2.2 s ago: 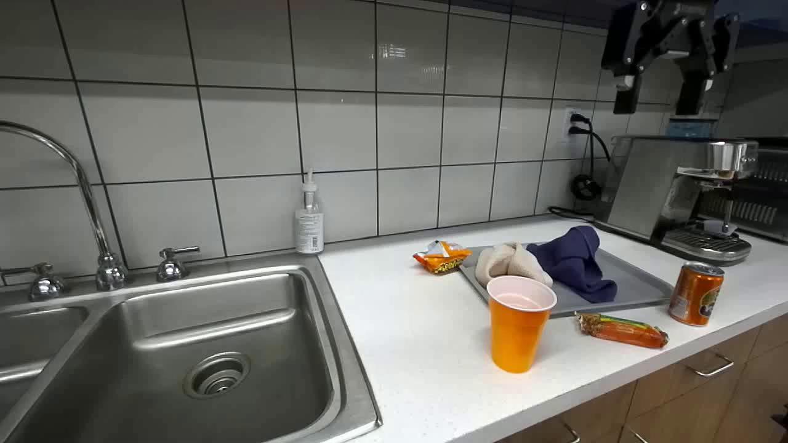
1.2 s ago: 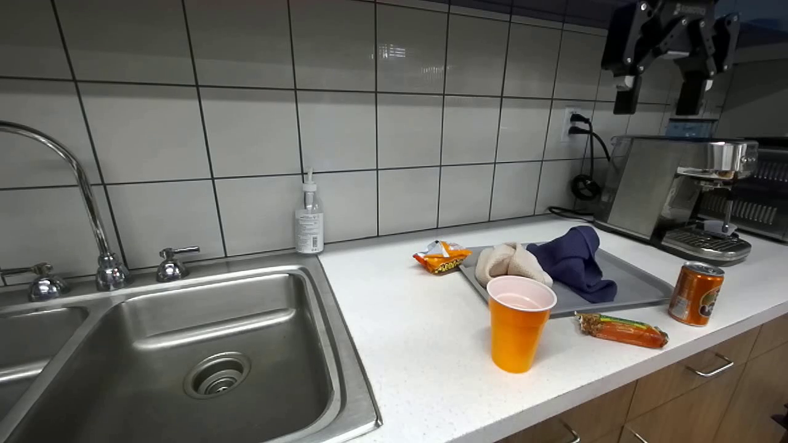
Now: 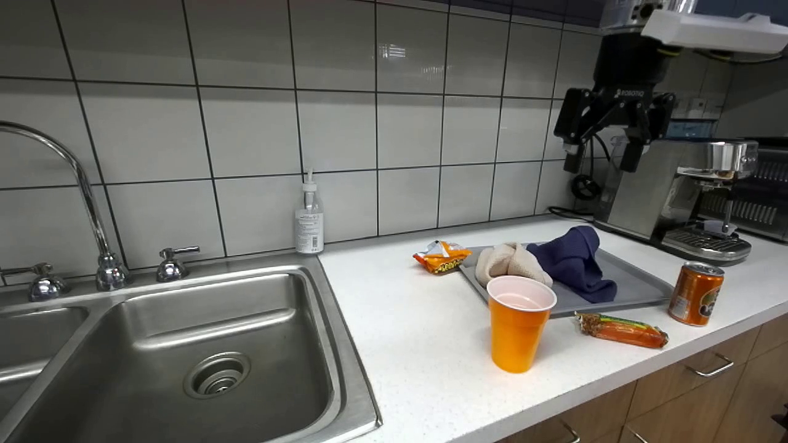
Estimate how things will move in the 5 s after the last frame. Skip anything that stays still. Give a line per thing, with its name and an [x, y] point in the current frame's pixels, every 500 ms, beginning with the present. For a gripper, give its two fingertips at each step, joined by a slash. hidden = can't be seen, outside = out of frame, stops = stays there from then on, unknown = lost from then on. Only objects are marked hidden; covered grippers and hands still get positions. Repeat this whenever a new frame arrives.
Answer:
gripper: [623, 170]/[574, 173] [613, 193]/[565, 196] [603, 207]/[557, 210] [590, 219]/[546, 222] [575, 228]/[533, 232] [560, 237]/[520, 241] [545, 242]/[507, 247] [533, 248]/[496, 253] [529, 253]/[493, 258] [526, 257]/[504, 260] [519, 259]/[516, 260]

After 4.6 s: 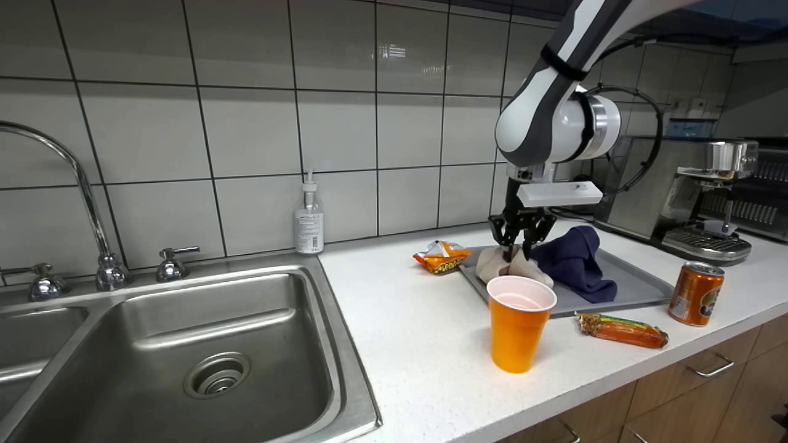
beige cloth: [511, 267] [511, 266] [508, 259] [497, 253] [484, 251] [469, 249] [448, 252] [432, 258] [401, 268] [395, 272] [397, 278]
gripper: [525, 258]/[507, 261] [518, 258]/[515, 259] [511, 245]/[508, 245] [496, 229]/[493, 230] [481, 219]/[478, 220] [466, 214]/[463, 214] [448, 214]/[445, 214] [426, 217]/[423, 218] [401, 220]/[398, 221] [396, 222]/[392, 223] [408, 230]/[405, 231]

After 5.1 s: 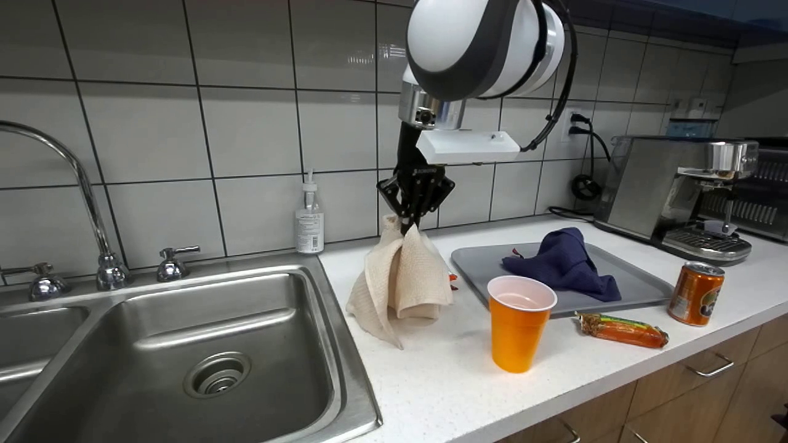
beige cloth: [399, 279] [399, 309] stops
gripper: [410, 234]/[407, 234] [423, 232]/[399, 238] [441, 220]/[399, 229] [463, 209]/[423, 217] [496, 202]/[457, 211] [531, 203]/[492, 211] [557, 205]/[517, 212] [576, 212]/[536, 217] [588, 226]/[548, 231] [586, 232]/[547, 236] [585, 237]/[547, 242]

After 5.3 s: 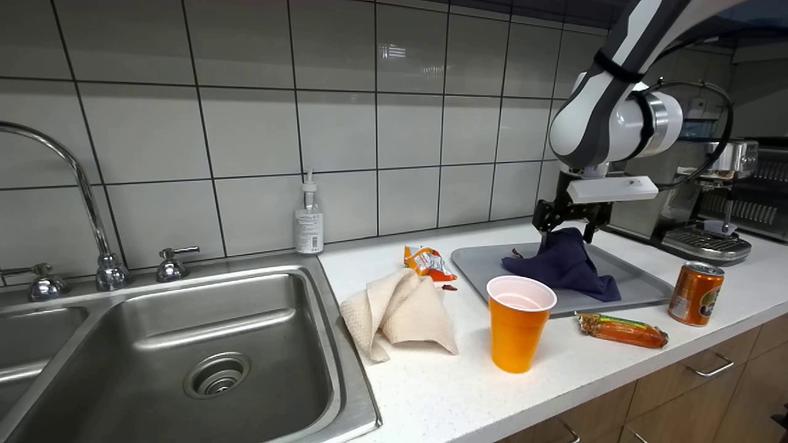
navy blue cloth: [564, 265] [564, 265] [564, 266] [568, 266] [577, 261] [590, 256] [605, 253] [619, 249] [630, 244] [642, 239] [647, 232]
gripper: [585, 241]/[547, 246] [583, 246]/[546, 251] [573, 253]/[553, 256] [567, 253]/[563, 254] [578, 238]/[574, 238] [593, 227]/[589, 227] [614, 220]/[610, 221] [633, 212]/[629, 212] [648, 203]/[644, 203] [656, 194]/[651, 195] [659, 186]/[654, 186]

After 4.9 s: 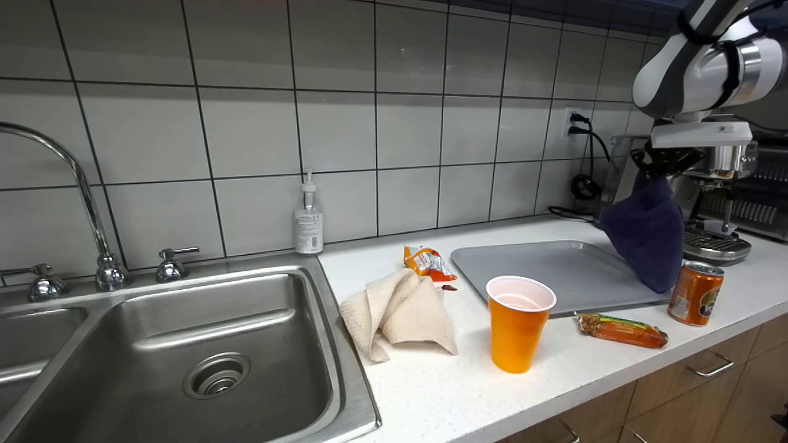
navy blue cloth: [646, 234] [648, 223] [650, 215] [657, 223] [662, 232] [663, 242] [663, 259] stops
gripper: [659, 187]/[654, 187] [659, 176]/[654, 176] [662, 168]/[658, 168] [666, 172]/[662, 172] [673, 189]/[668, 189] [673, 206]/[668, 207] [683, 206]/[656, 206] [687, 199]/[641, 200] [680, 198]/[634, 198] [693, 202]/[643, 201] [709, 213]/[655, 211]

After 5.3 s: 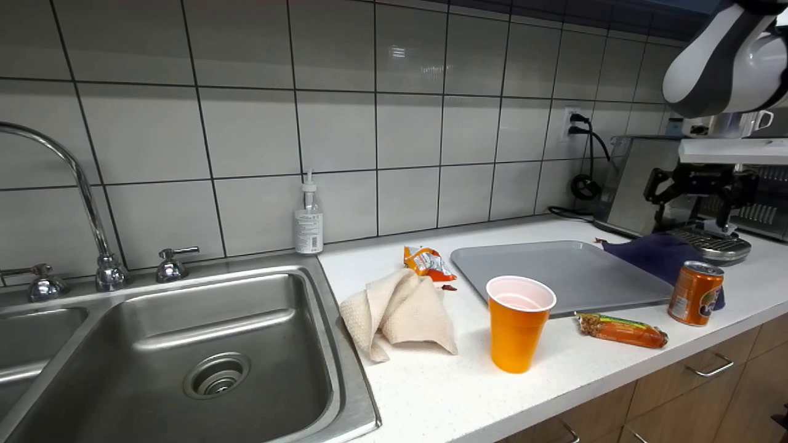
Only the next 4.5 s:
gripper: [718, 225]/[661, 222] [729, 242]/[669, 239] [737, 253]/[675, 250] [743, 262]/[679, 258] [745, 266]/[681, 263] [747, 274]/[683, 271] [742, 277]/[679, 275] [736, 277]/[675, 275] [721, 280]/[680, 279] [714, 275]/[673, 274]

